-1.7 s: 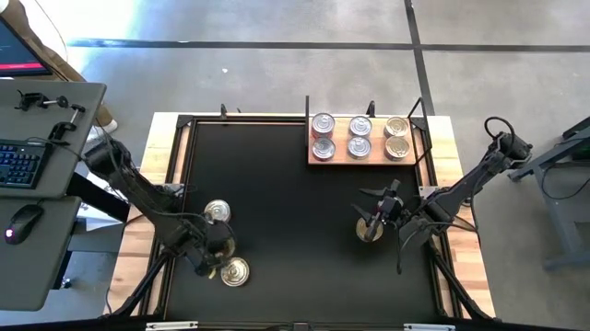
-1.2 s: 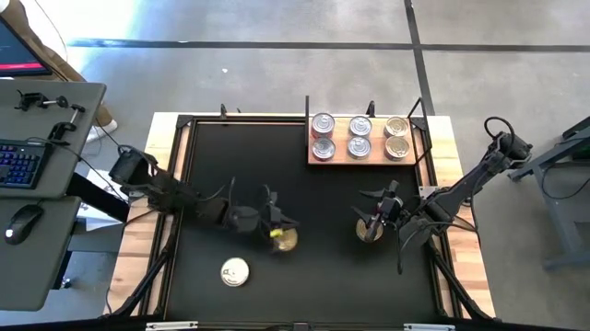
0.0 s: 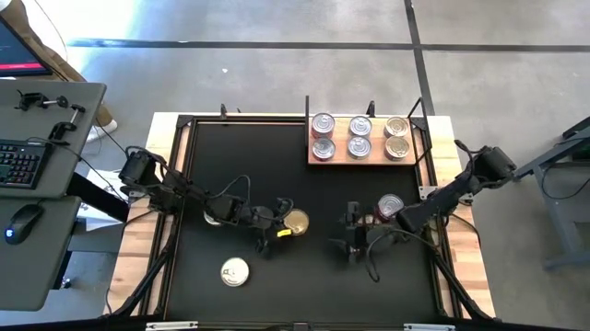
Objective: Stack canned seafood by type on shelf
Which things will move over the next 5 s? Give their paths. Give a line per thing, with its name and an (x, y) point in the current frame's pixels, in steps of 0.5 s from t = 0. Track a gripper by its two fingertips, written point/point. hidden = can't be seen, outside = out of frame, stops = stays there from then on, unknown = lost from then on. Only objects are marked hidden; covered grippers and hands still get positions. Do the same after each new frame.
gold-lidded can with yellow label: (295, 222) (300, 219) (305, 215) (324, 209) (359, 161) (360, 127) (361, 124) (361, 124) (362, 124) stops
left gripper: (293, 231)/(294, 215) (298, 222)/(296, 217) (302, 213)/(298, 219) (301, 213)/(294, 215) (300, 221)/(294, 217) (299, 225)/(294, 219) stops
right gripper: (328, 240)/(339, 220) (316, 233)/(324, 217) (305, 227)/(308, 214) (321, 224)/(324, 208) (354, 171)/(362, 156) (354, 134)/(365, 122) (354, 132)/(365, 120) (354, 132)/(366, 120) (354, 133)/(366, 118) (355, 134)/(369, 116) (355, 134)/(372, 114)

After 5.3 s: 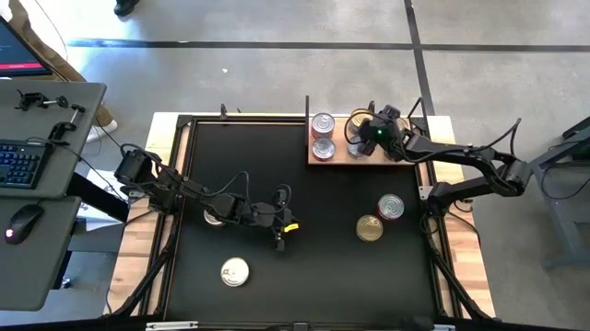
flat gold can: (370, 228) (370, 228) (370, 228) (370, 228) (370, 228) (370, 228) (370, 228) (352, 231) (334, 234) (324, 235) (324, 235)
silver can with blue label: (218, 212) (218, 212) (218, 212) (218, 212) hidden hidden hidden hidden hidden (218, 212) (237, 217)
left gripper: (299, 225)/(294, 220) (298, 229)/(294, 222) (297, 232)/(293, 224) (296, 235)/(293, 226) (295, 237)/(293, 226) (295, 239)/(293, 227) (294, 239)/(293, 227) (289, 243)/(287, 226) (285, 246)/(280, 224) (260, 242)/(257, 216) (244, 238)/(244, 210)
right gripper: (354, 133)/(372, 113) (350, 166)/(363, 143) (346, 198)/(354, 173) (350, 222)/(354, 196) (365, 231)/(370, 208) (377, 239)/(382, 218) (379, 236)/(382, 217) (363, 238)/(365, 219) (347, 240)/(349, 221) (337, 240)/(339, 221) (337, 239)/(339, 221)

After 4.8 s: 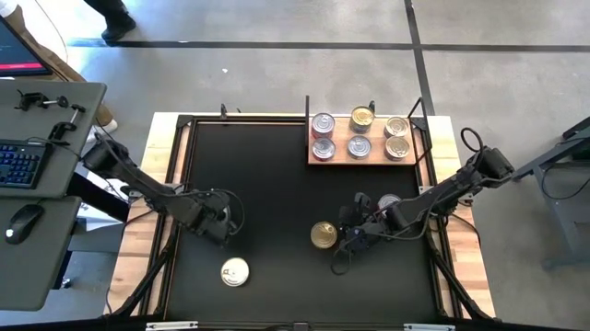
silver can with blue label: (218, 212) (267, 224) (271, 226) (280, 220) (288, 217) (290, 219) (287, 221) (286, 221) (287, 218) (280, 220) (272, 224)
left gripper: (227, 234)/(227, 206) (269, 245)/(270, 215) (271, 257)/(273, 230) (284, 249)/(283, 225) (292, 238)/(289, 219) (295, 232)/(291, 217) (290, 241)/(289, 221) (289, 246)/(289, 224) (290, 241)/(292, 224) (279, 229)/(289, 222) (266, 234)/(270, 219)
right gripper: (337, 239)/(339, 221) (336, 239)/(338, 221) (324, 239)/(323, 227) (311, 243)/(309, 227) (300, 237)/(297, 219) (296, 232)/(293, 215) (298, 234)/(296, 217) (300, 238)/(298, 220) (300, 240)/(298, 222) (297, 237)/(293, 219) (293, 232)/(291, 217)

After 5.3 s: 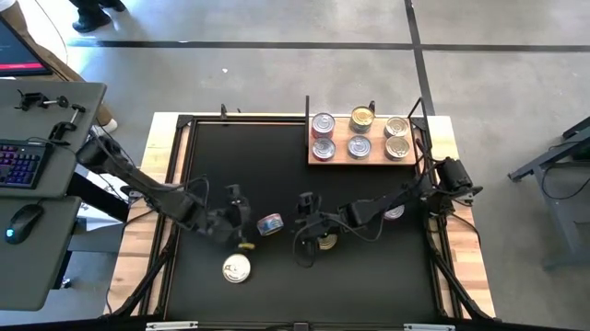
silver can with blue label: (270, 224) (271, 224) (274, 223) (279, 222) (284, 212) (311, 192) (352, 160) (385, 132) (395, 124) hidden hidden
left gripper: (255, 246)/(254, 220) (241, 263)/(246, 240) (254, 264)/(258, 239) (264, 258)/(266, 231) (249, 259)/(257, 234) (250, 259)/(261, 229) (254, 257)/(265, 223) stops
right gripper: (292, 232)/(295, 219) (287, 226)/(285, 204) (284, 229)/(281, 209) (284, 230)/(280, 213) (285, 220)/(283, 204) (313, 200)/(312, 185) (351, 167)/(354, 151) (379, 140)/(390, 123) (388, 133)/(402, 115) stops

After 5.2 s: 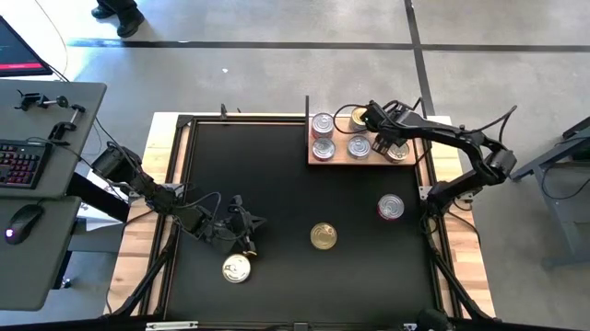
left gripper: (256, 254)/(267, 221) (256, 254)/(267, 221) (256, 254)/(267, 221) (253, 255)/(266, 221) (249, 258)/(265, 225) (250, 259)/(268, 227) (252, 261)/(270, 229) (224, 291)/(242, 262) (232, 283)/(247, 257) (258, 282)/(265, 254) (279, 280)/(280, 252)
right gripper: (388, 133)/(402, 115) (388, 132)/(403, 114) (385, 131)/(405, 112) (379, 138)/(397, 118) (365, 165)/(379, 149) (375, 194)/(381, 174) (385, 222)/(384, 200) (360, 235)/(360, 212) (355, 233)/(355, 211) (370, 225)/(370, 204) (378, 221)/(379, 200)

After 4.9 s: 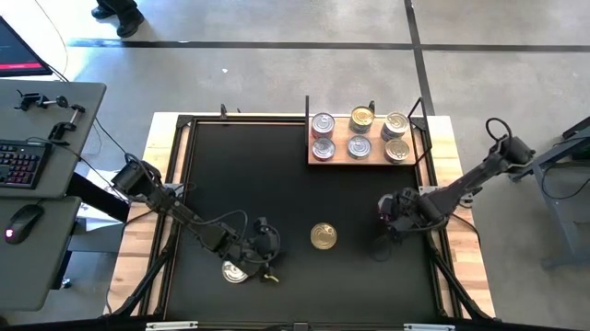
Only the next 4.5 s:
red can with silver lid: (390, 208) (367, 215) (360, 216) (351, 215) (337, 213) (334, 212) (333, 211) stops
left gripper: (278, 280)/(279, 253) (280, 277)/(281, 251) (282, 276)/(281, 250) (289, 264)/(289, 239) (300, 245)/(302, 221) (309, 235)/(310, 213) (318, 228)/(316, 208) (329, 220)/(325, 201) (328, 215)/(327, 197) (329, 212)/(328, 194)
right gripper: (382, 220)/(383, 200) (364, 227)/(365, 204) (359, 229)/(361, 207) (352, 228)/(355, 206) (339, 226)/(343, 203) (337, 224)/(342, 202) (338, 223)/(344, 202) (340, 222)/(346, 201) (340, 229)/(344, 211) (340, 231)/(342, 214)

